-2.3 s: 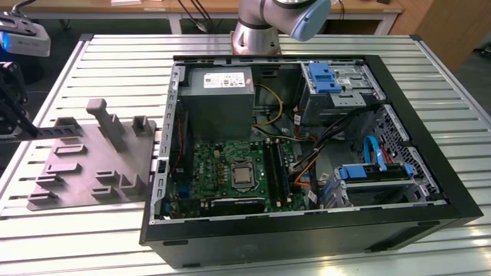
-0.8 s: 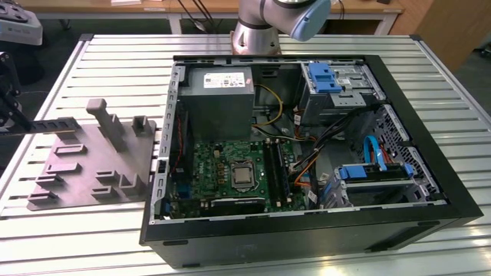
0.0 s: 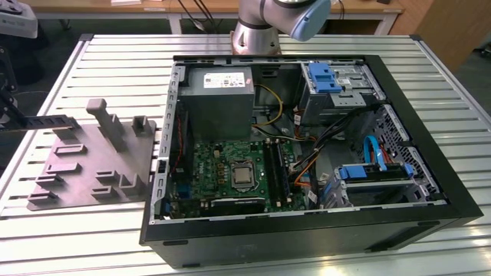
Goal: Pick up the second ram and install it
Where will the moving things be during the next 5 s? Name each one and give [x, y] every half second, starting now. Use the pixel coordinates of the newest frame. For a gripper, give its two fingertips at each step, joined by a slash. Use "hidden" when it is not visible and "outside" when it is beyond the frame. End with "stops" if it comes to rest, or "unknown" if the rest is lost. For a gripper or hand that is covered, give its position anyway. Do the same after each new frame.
blue RAM stick: [28, 123] [26, 120] [24, 117] [23, 113] [21, 110] [20, 106] [19, 103] [18, 99] [17, 95] [16, 91] [15, 86]
gripper: [24, 133]/[23, 135] [21, 131]/[20, 133] [18, 127]/[17, 130] [14, 124]/[13, 126] [11, 121]/[10, 123] [8, 118]/[6, 120] [4, 115]/[3, 117] [0, 112]/outside outside outside outside

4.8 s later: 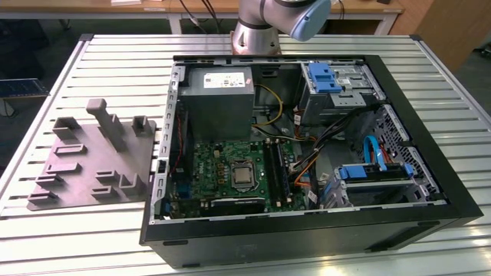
blue RAM stick: [15, 88] [14, 83] [14, 79] [12, 73] [11, 68] [10, 64] [11, 65] [16, 65] [21, 66] [29, 67] [43, 68]
gripper: outside outside outside outside outside outside outside outside [6, 80]/[5, 83] [27, 80]/[26, 83] [47, 80]/[46, 82]

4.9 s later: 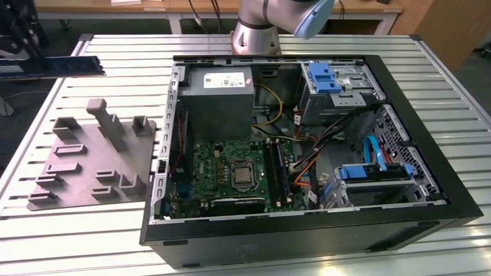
blue RAM stick: [39, 67] [59, 68] [79, 68] [99, 68] [119, 68] [139, 68] [159, 68] [177, 68] [196, 68] [214, 68] [232, 68]
gripper: [43, 80]/[42, 82] [63, 80]/[62, 82] [82, 79]/[81, 82] [101, 79]/[101, 81] [121, 78]/[120, 81] [139, 78]/[139, 80] [158, 78]/[158, 80] [176, 77]/[176, 79] [194, 76]/[195, 79] [212, 76]/[212, 78] [229, 75]/[229, 78]

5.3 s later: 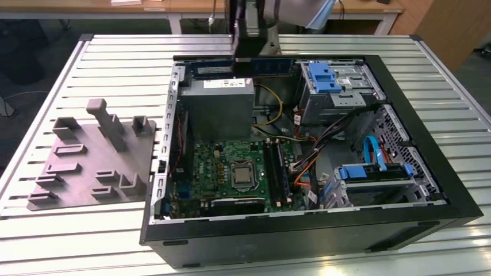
blue RAM stick: [242, 68] [259, 71] [273, 74] [274, 79] [274, 83] [273, 87] [273, 90] [272, 91] [270, 93] [269, 98] [268, 102]
gripper: [240, 75]/[240, 77] [257, 76]/[257, 78] [269, 79]/[270, 81] [270, 84]/[271, 86] [270, 88]/[270, 90] [270, 93]/[270, 95] [269, 91]/[269, 93] [268, 93]/[268, 95] [267, 97]/[267, 100] [267, 102]/[267, 104] [266, 106]/[267, 108]

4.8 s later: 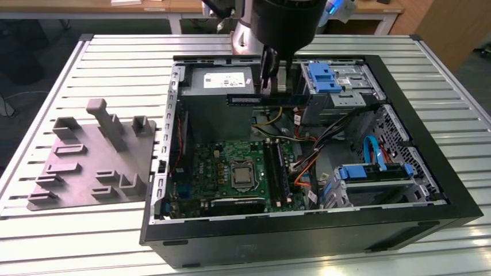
blue RAM stick: [269, 100] [268, 105] [267, 109] [267, 113] [267, 114] [267, 116] [267, 119] [266, 122] [265, 128] [265, 135] [265, 142]
gripper: [267, 104]/[267, 106] [266, 109]/[266, 111] [266, 113]/[266, 116] [266, 117]/[266, 119] [266, 118]/[266, 120] [266, 118]/[266, 121] [265, 122]/[265, 124] [265, 125]/[265, 127] [265, 129]/[265, 131] [266, 139]/[266, 141] [266, 144]/[266, 147]

